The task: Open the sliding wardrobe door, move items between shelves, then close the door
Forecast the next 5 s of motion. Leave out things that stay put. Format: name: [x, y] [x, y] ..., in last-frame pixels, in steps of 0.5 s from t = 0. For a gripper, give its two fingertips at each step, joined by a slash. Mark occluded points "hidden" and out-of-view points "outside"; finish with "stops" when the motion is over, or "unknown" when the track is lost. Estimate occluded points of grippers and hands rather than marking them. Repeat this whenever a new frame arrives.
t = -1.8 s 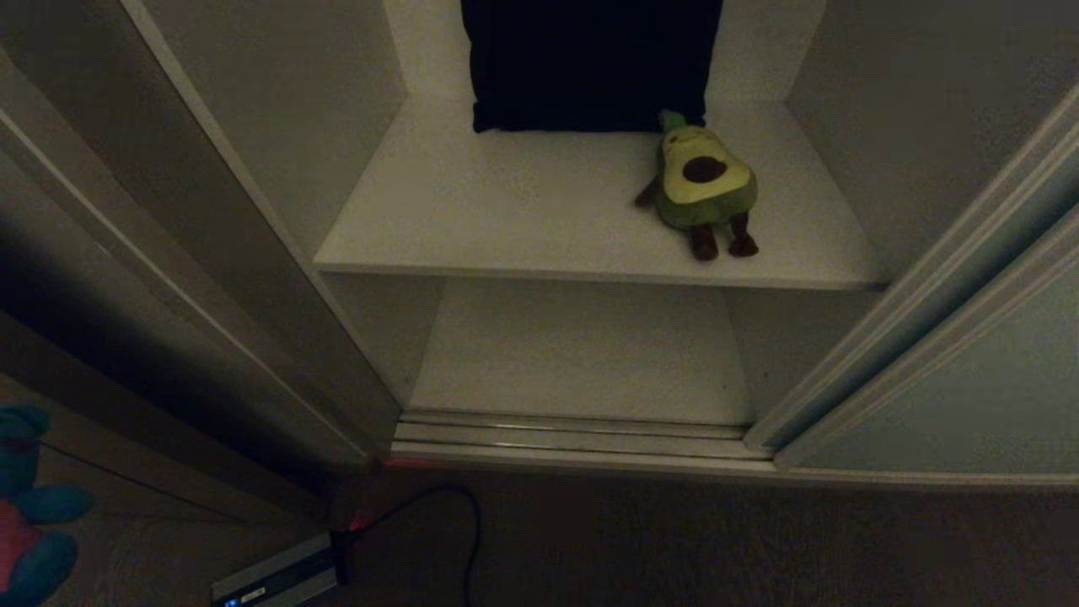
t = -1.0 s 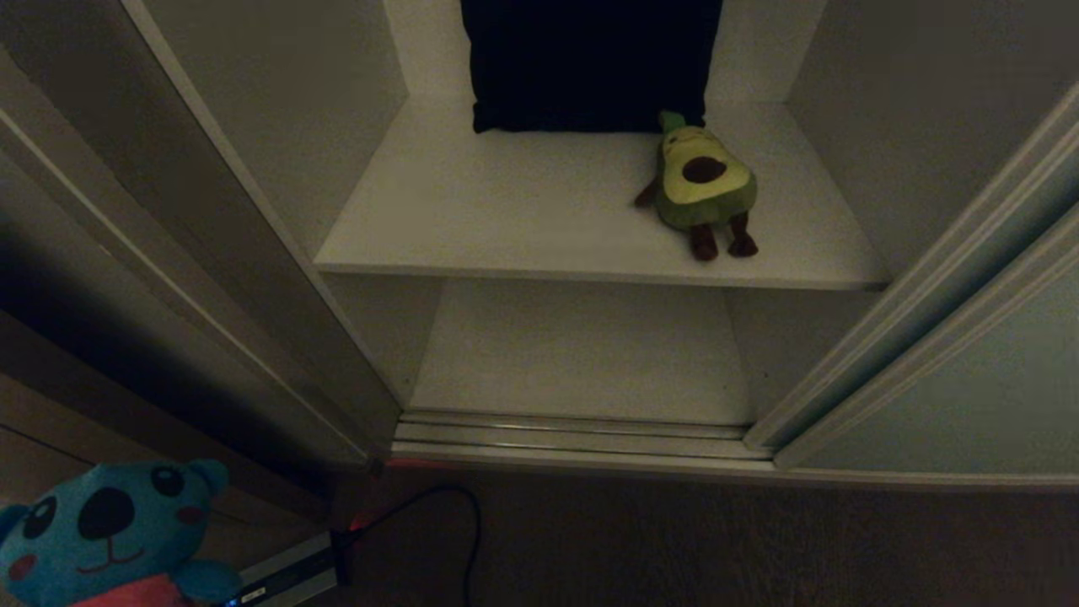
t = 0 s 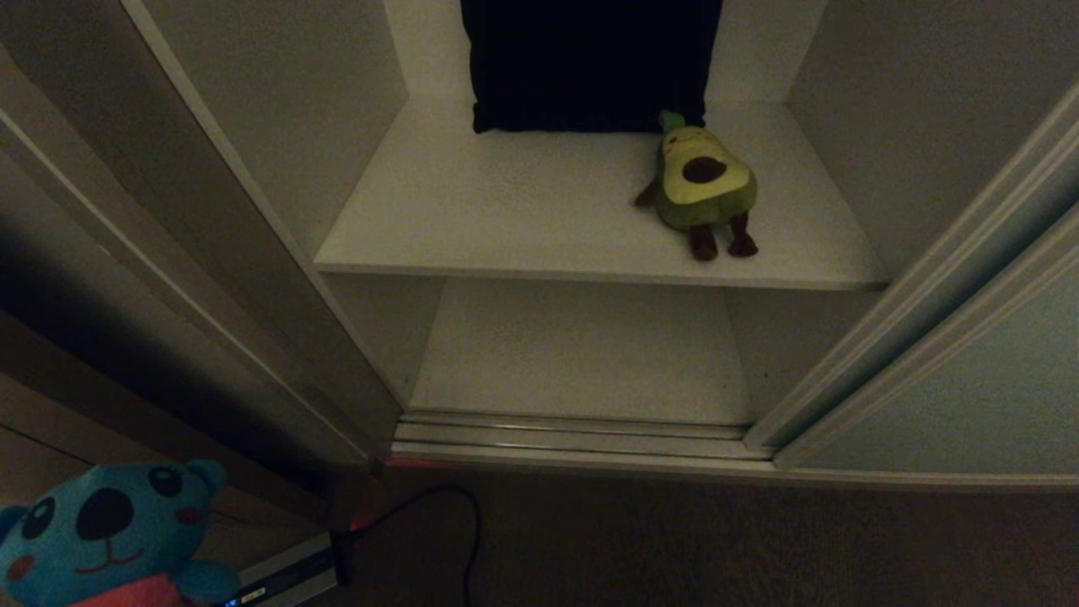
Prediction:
green avocado plush toy: [701, 184] [701, 184] [701, 184] [701, 184] [699, 180] [690, 158] [688, 137] [698, 114] [726, 61] [768, 17] [816, 3]

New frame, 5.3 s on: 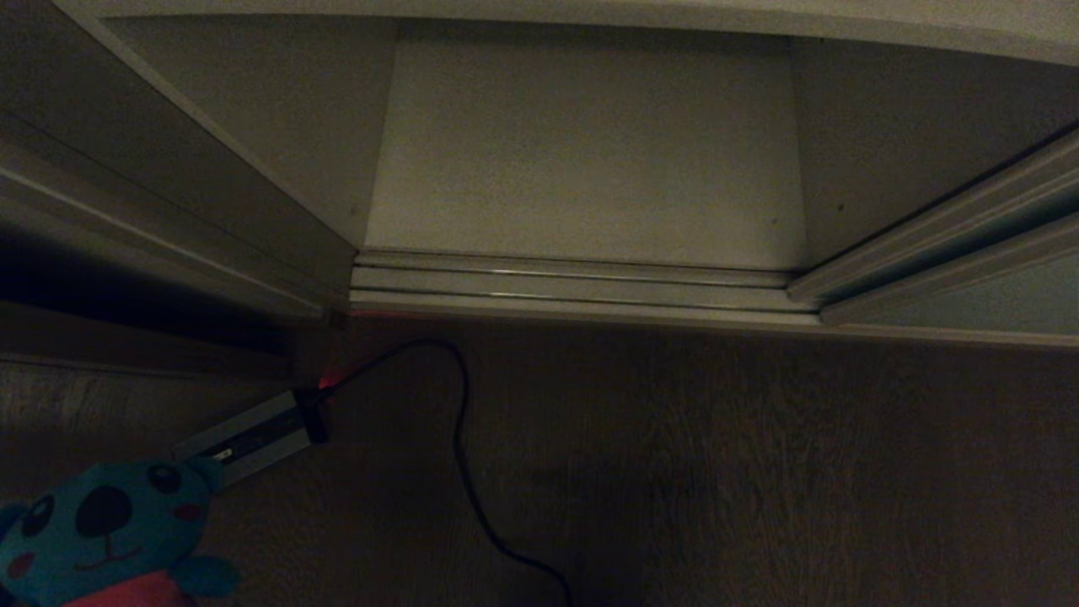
blue koala plush toy: [110, 556] [113, 556] [119, 557] [119, 538] [137, 446] [304, 320] [428, 256] [447, 177] [446, 162] [445, 146] [439, 144]
robot's left gripper: outside outside outside outside [54, 566]/[56, 567] [277, 355]/[278, 356] [412, 285]/[413, 286] [443, 212]/[444, 212] [453, 199]/[454, 199] [455, 190]/[456, 190] [448, 182]/[460, 180]

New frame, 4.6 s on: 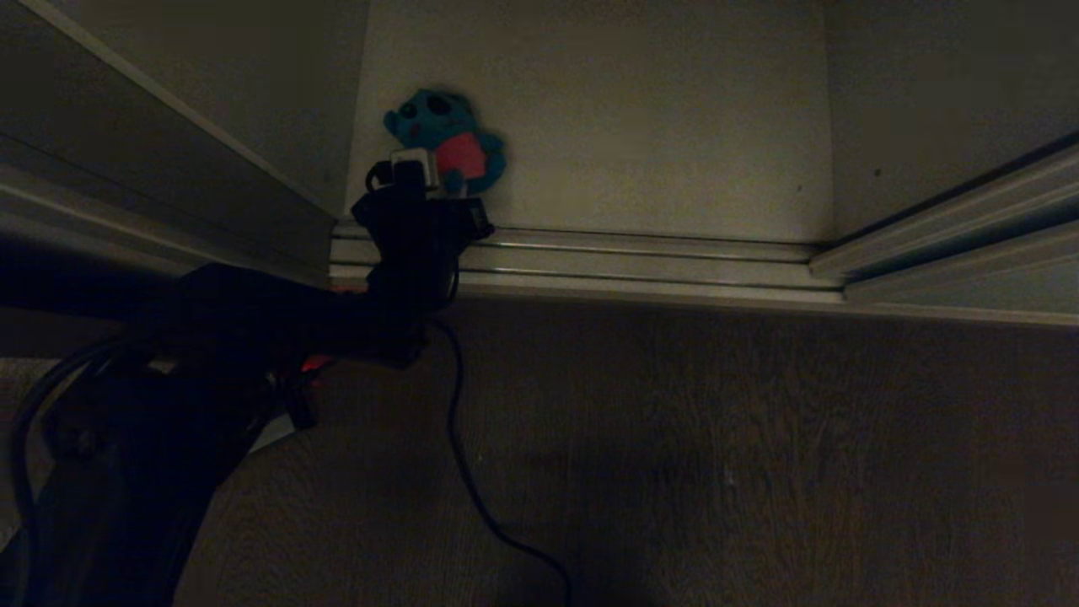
blue koala plush toy: [445, 143] [438, 145] [431, 146] [428, 147] [428, 147] [428, 147] [428, 147] [428, 147] [428, 147] [428, 147] [421, 128]
robot's left gripper: [455, 185]/[456, 185] [443, 181]/[464, 179] [421, 155]/[475, 147] [424, 168]/[464, 165] [338, 186]/[339, 186] [92, 393]/[94, 393] outside outside outside stops

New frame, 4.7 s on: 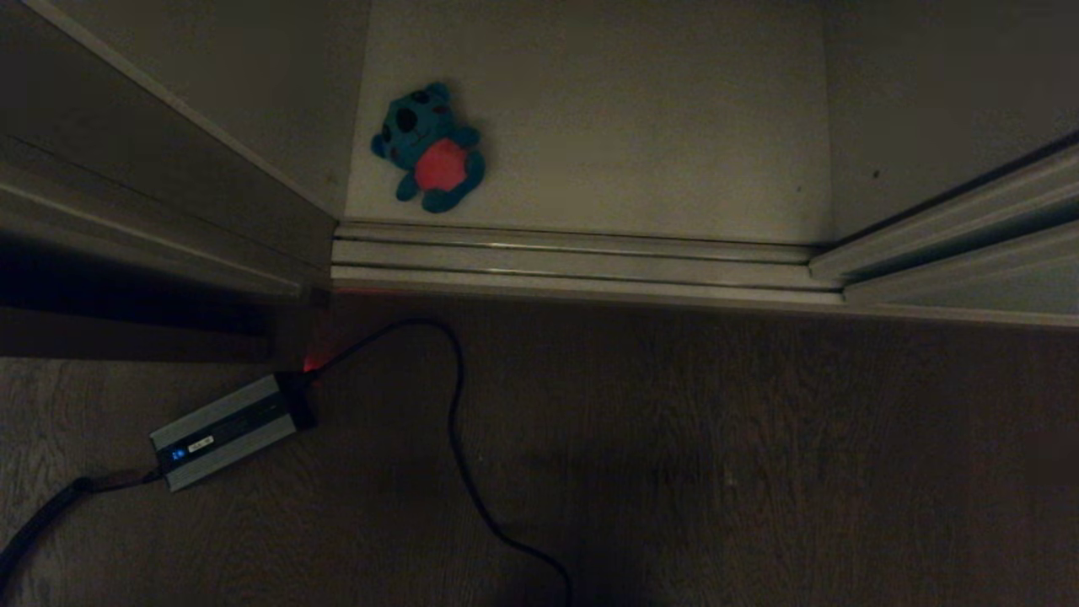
blue koala plush toy: [428, 147] [417, 119] [406, 92] [415, 111] [434, 159] [447, 199] [458, 237] [467, 269] [474, 301] [478, 320] [479, 325]
green avocado plush toy: hidden hidden hidden hidden hidden hidden [781, 11] [737, 45] [705, 100] [690, 133] [686, 142]

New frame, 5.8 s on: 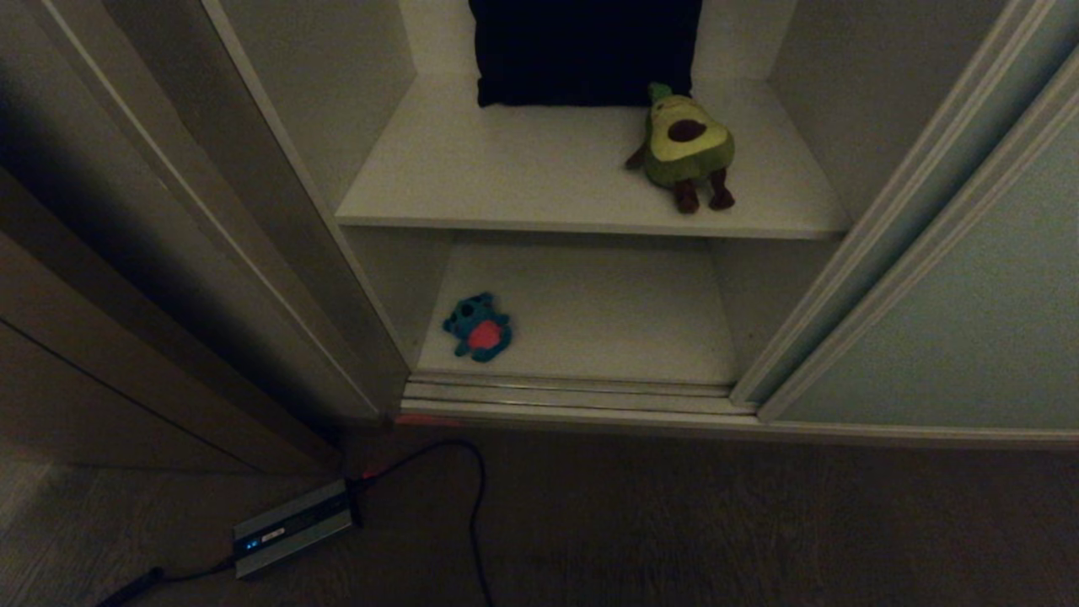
blue koala plush toy: [479, 327] [479, 329] [516, 329] [536, 329] [550, 330] [560, 340] [562, 368] [563, 384] stops
green avocado plush toy: [685, 145] [683, 145] [738, 145] [770, 145] [791, 145] [814, 155] [837, 184] [851, 200] [854, 203] stops

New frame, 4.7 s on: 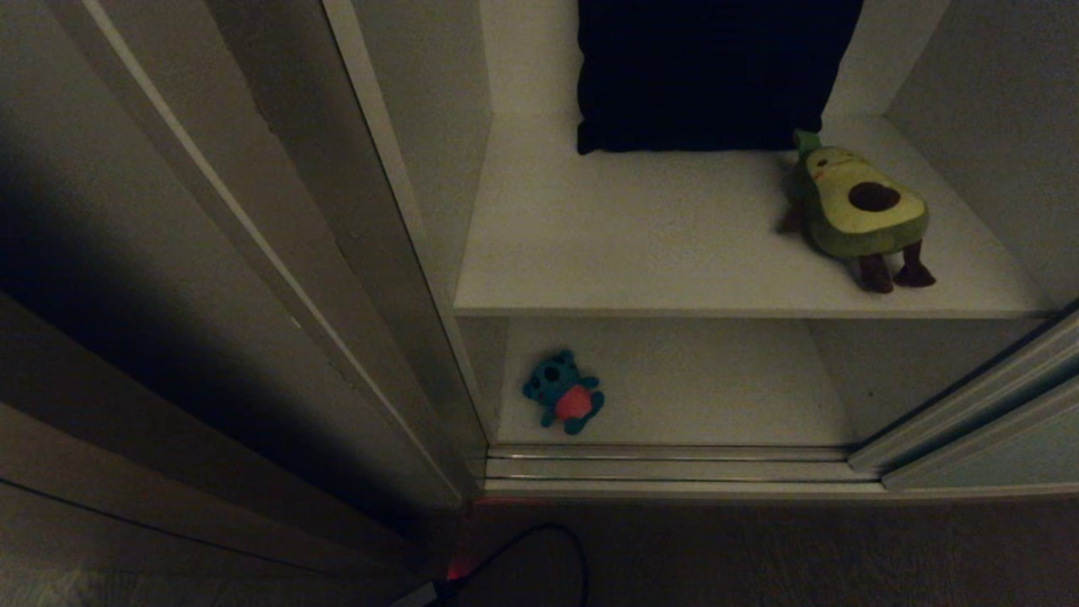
green avocado plush toy: [858, 207] [858, 207] [858, 207] [858, 207] [859, 207] [864, 200] [868, 193] [886, 188] [935, 192] [1012, 246] [1050, 353]
robot's right gripper: outside outside outside [949, 240]/[1008, 240] [852, 259]/[919, 258] [822, 253]/[889, 252] [834, 251]/[872, 250] [867, 236]/[870, 236] [914, 244]/[918, 244] [1026, 310]/[1031, 310] outside

